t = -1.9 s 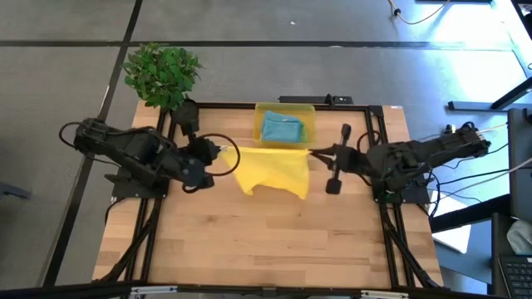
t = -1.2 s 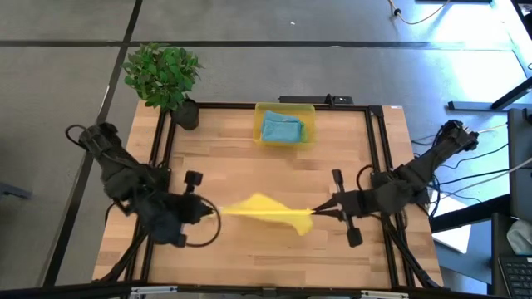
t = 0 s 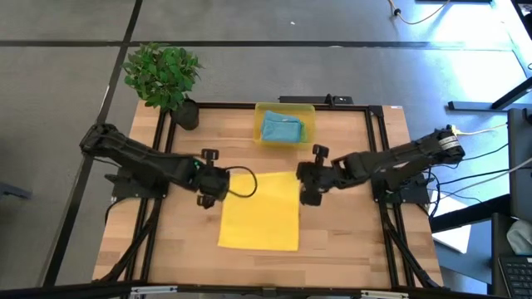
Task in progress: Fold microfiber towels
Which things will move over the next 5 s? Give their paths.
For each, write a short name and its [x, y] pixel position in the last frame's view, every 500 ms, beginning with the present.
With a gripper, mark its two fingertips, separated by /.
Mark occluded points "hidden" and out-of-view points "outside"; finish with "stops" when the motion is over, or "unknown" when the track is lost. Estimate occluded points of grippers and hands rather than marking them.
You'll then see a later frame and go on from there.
yellow microfiber towel: [261, 210] [264, 201] [268, 193] [270, 193] [270, 199] [269, 202] [269, 203] stops
robot's left gripper: [218, 176]/[218, 176] [228, 160]/[228, 160] [235, 142]/[235, 142] [237, 157]/[237, 157] [235, 189]/[235, 189] [230, 209]/[230, 209] [229, 213]/[229, 213] [230, 216]/[230, 216] [231, 219]/[230, 225] [240, 200]/[239, 206] [240, 184]/[240, 188]
robot's right gripper: [301, 174]/[301, 174] [304, 161]/[304, 161] [304, 144]/[304, 144] [305, 165]/[305, 165] [304, 196]/[304, 196] [306, 211]/[306, 211] [308, 206]/[308, 206] [309, 220]/[309, 220] [311, 234]/[310, 229] [305, 214]/[305, 206] [305, 190]/[305, 188]

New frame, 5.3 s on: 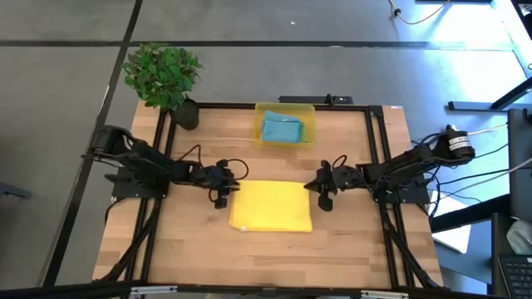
robot's left gripper: [239, 185]/[239, 189] [240, 181]/[241, 185] [239, 206]/[238, 210] [247, 211]/[245, 216] [246, 193]/[246, 197] [240, 204]/[239, 208] [240, 208]/[239, 213] [241, 216]/[240, 220] [238, 221]/[235, 224] stops
robot's right gripper: [304, 188]/[304, 188] [304, 190]/[304, 189] [304, 177]/[304, 177] [293, 185]/[294, 184] [310, 223]/[310, 223] [315, 210]/[315, 210] [309, 178]/[309, 177] [297, 184]/[297, 183] [299, 200]/[299, 199] [298, 200]/[298, 199] [298, 204]/[298, 203]

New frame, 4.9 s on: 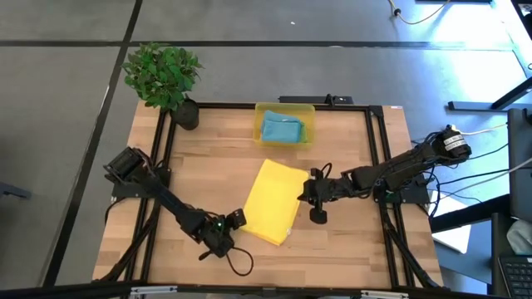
yellow microfiber towel: [273, 201] [273, 201] [273, 201] [274, 202] [277, 201] [278, 197] [279, 196] [279, 196] [278, 197] [280, 194] [281, 191]
robot's left gripper: [242, 220]/[237, 222] [244, 223]/[239, 225] [244, 224]/[240, 226] [243, 226]/[243, 226] [249, 226]/[249, 226] [250, 220]/[250, 220] [252, 217]/[252, 217] [253, 217]/[253, 217] [254, 214]/[254, 214] [258, 209]/[258, 209] [260, 203]/[260, 203]
robot's right gripper: [298, 200]/[298, 199] [294, 230]/[293, 227] [286, 245]/[281, 230] [284, 241]/[280, 229] [287, 240]/[285, 229] [289, 236]/[289, 225] [292, 237]/[291, 228] [293, 234]/[291, 222] [294, 235]/[293, 223] [283, 234]/[284, 223] [274, 240]/[274, 226]

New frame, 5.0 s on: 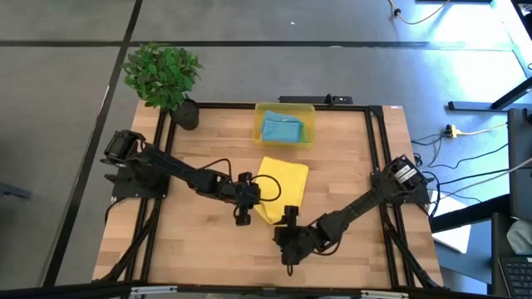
yellow microfiber towel: [281, 191] [281, 191] [281, 192] [280, 195] [278, 199] [273, 205] [270, 199] [271, 192] [271, 184] [269, 178] [268, 177]
robot's left gripper: [260, 203]/[260, 203] [260, 200]/[260, 200] [259, 200]/[259, 200] [254, 203]/[254, 203] [248, 220]/[248, 220] [252, 235]/[252, 235] [251, 214]/[251, 214] [251, 191]/[251, 191] [249, 177]/[249, 177] [249, 165]/[249, 165] [248, 165]/[249, 166]
robot's right gripper: [274, 240]/[274, 226] [281, 237]/[283, 223] [290, 233]/[291, 225] [292, 233]/[292, 231] [291, 236]/[291, 236] [296, 234]/[296, 234] [295, 216]/[295, 216] [287, 202]/[287, 202] [295, 186]/[295, 186] [291, 174]/[291, 174] [288, 172]/[289, 170]

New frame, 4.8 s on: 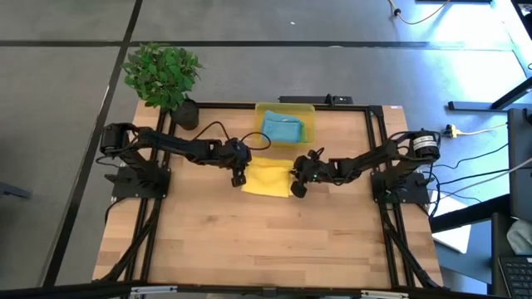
yellow microfiber towel: [269, 177] [268, 177] [268, 177] [268, 176] [267, 173] [266, 174] [264, 186] stops
robot's left gripper: [248, 165]/[248, 165] [246, 157]/[247, 161] [259, 167]/[259, 171] [257, 163]/[258, 166] [257, 158]/[259, 161] [252, 171]/[253, 175] [248, 174]/[249, 178] [250, 172]/[251, 175] [244, 166]/[245, 169] [251, 171]/[252, 175] [253, 188]/[253, 192]
robot's right gripper: [290, 172]/[290, 171] [287, 171]/[290, 165] [284, 177]/[285, 171] [279, 177]/[280, 174] [281, 177]/[281, 176] [281, 179]/[281, 178] [280, 191]/[280, 190] stops

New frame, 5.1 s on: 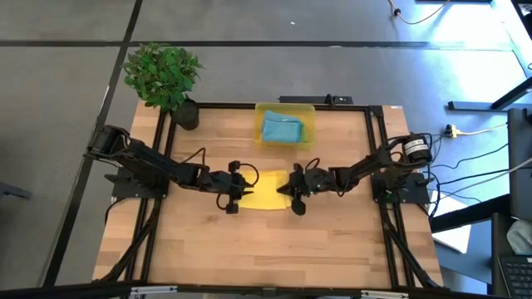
yellow microfiber towel: [264, 189] [264, 188] [263, 188] [263, 188] [263, 188] [260, 186] [258, 181] [258, 180] [258, 185] stops
robot's left gripper: [253, 188]/[253, 192] [253, 188]/[253, 192] [253, 187]/[253, 191] [240, 164]/[241, 168] [239, 172]/[240, 176] [236, 192]/[236, 196] [233, 172]/[233, 176] [228, 181]/[228, 185] [236, 201]/[235, 205] [239, 213]/[239, 217] [248, 202]/[247, 206]
robot's right gripper: [277, 192]/[277, 191] [281, 185]/[282, 181] [278, 200]/[278, 193] [284, 214]/[284, 210] [283, 209]/[284, 206] [285, 196]/[286, 193] [281, 177]/[283, 175] [285, 184]/[286, 180] [284, 204]/[284, 200] [284, 220]/[281, 207] [274, 203]/[275, 190]

